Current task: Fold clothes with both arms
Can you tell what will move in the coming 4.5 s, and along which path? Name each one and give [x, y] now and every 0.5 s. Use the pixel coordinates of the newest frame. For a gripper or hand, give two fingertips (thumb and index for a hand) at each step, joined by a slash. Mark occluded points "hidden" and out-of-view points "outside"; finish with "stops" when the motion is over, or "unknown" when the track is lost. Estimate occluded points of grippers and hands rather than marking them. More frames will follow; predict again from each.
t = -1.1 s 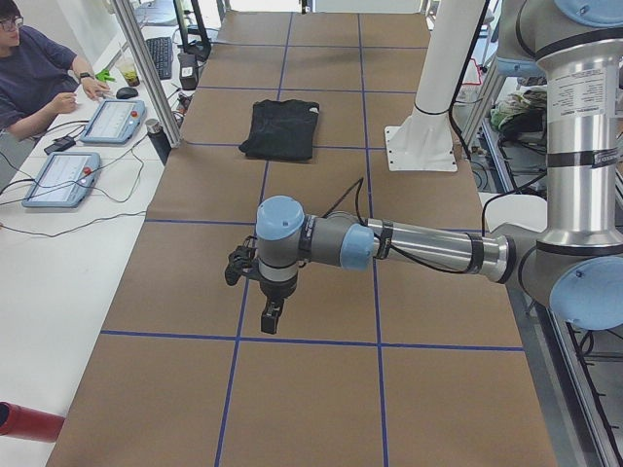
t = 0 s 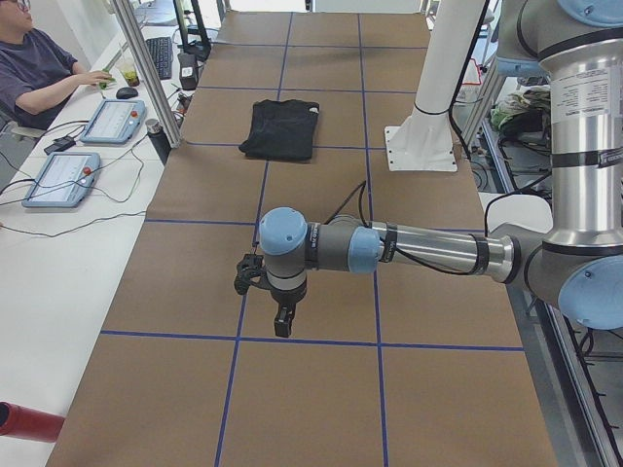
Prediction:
human hand on the right: [96, 87]/[105, 87] [97, 80]/[105, 82] [97, 75]/[104, 78] stops
robot's left gripper: [287, 331]/[296, 297] [282, 309]/[292, 276] [281, 306]/[293, 273] [287, 312]/[297, 279] stops
robot's right gripper: [307, 10]/[306, 1] [310, 9]/[310, 0] [318, 2]/outside stops

